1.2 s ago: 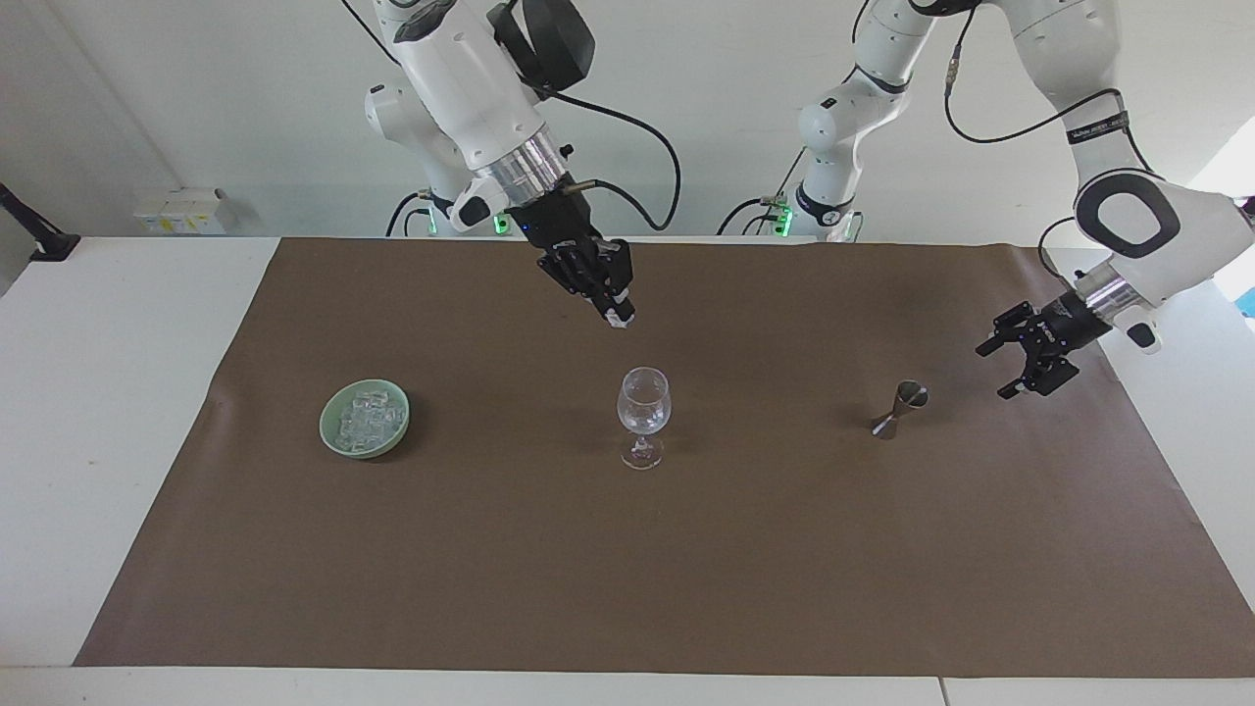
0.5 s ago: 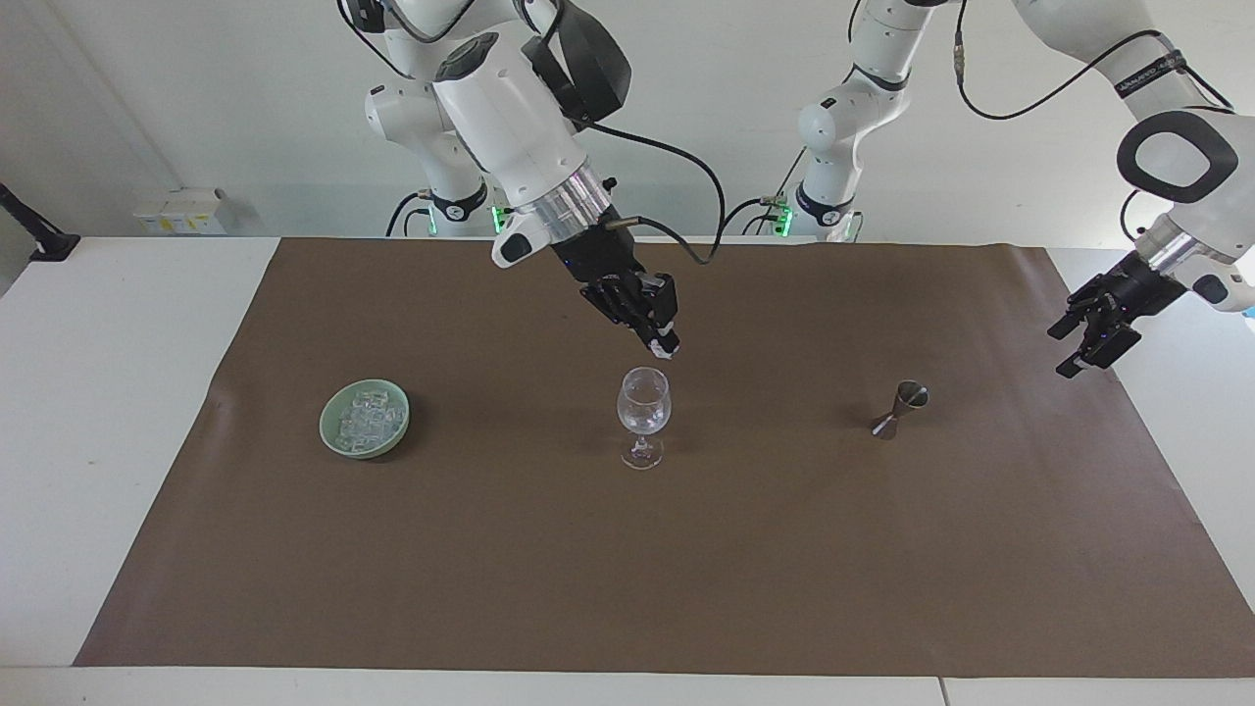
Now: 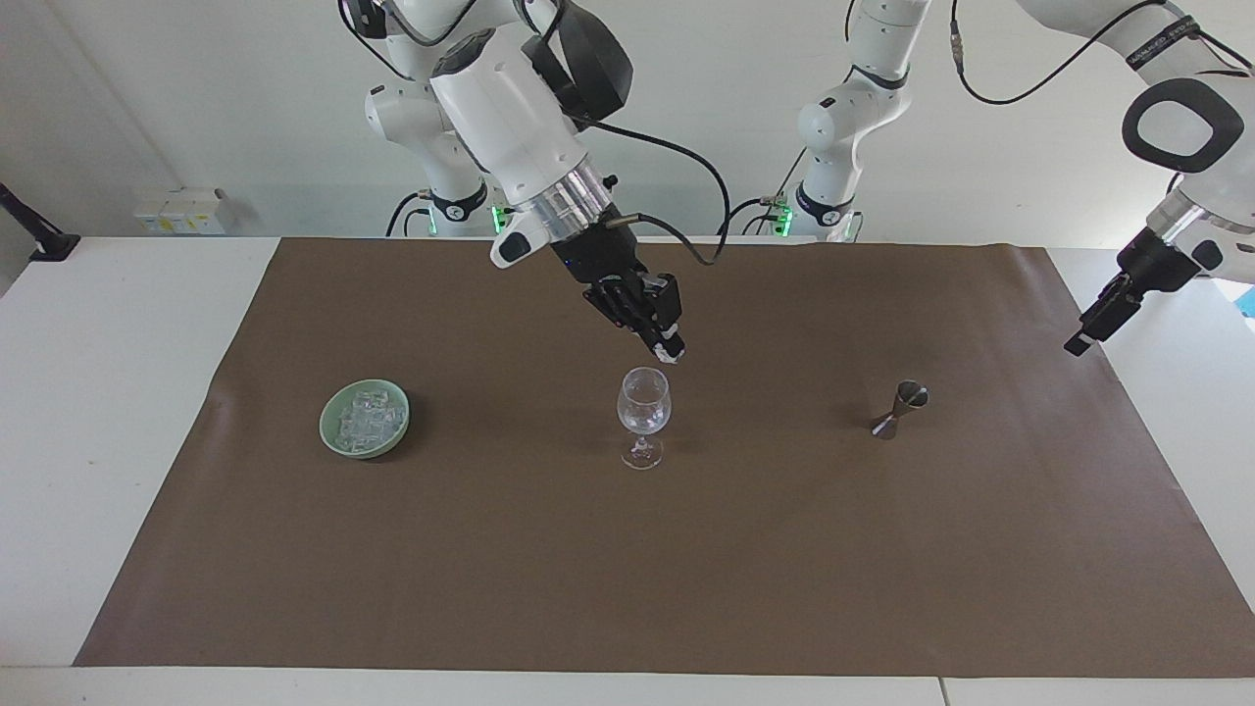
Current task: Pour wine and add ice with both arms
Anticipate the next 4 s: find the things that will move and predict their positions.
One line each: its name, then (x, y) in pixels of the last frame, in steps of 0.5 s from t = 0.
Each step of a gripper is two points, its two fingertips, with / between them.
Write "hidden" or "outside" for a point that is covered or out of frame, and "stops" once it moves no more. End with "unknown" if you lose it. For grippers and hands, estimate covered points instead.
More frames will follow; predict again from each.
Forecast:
clear ice cube: (667, 355) (657, 371) (641, 373) (643, 373) (642, 396) (641, 416) stops
robot's left gripper: (1074, 349)/(1087, 323) (1024, 331)/(1062, 312) (995, 303)/(1050, 295) (976, 286)/(1035, 280) (965, 254)/(1030, 250) (964, 258)/(1027, 254) (956, 257)/(1020, 254) (950, 257)/(1015, 254) (958, 268)/(1024, 267)
robot's right gripper: (661, 348)/(676, 350) (652, 368)/(667, 370) (635, 368)/(650, 371) (634, 366)/(650, 369) (620, 358)/(663, 365) (551, 322)/(610, 326) (405, 276)/(474, 278) (344, 264)/(413, 268) (332, 265)/(402, 270)

